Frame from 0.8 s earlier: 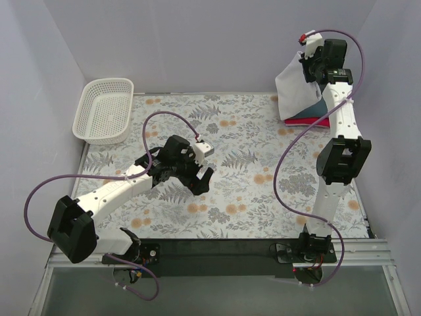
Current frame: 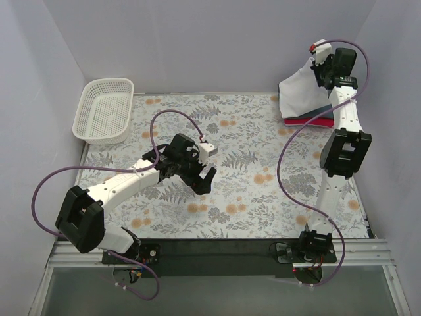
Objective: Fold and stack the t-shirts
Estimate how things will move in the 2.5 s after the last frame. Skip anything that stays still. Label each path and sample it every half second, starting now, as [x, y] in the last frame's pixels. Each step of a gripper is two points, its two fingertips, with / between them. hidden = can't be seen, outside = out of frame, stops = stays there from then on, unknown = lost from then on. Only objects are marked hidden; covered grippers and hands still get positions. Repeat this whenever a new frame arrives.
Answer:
robot's left gripper: [197, 177]/[211, 191] [196, 177]/[211, 192] [195, 175]/[210, 188] [174, 149]/[192, 152] [153, 151]/[172, 149] [149, 165]/[169, 163]
robot's right gripper: [319, 75]/[319, 75] [323, 75]/[323, 75] [319, 78]/[339, 68] [311, 64]/[335, 53] [287, 135]/[307, 129] [275, 171]/[293, 163]

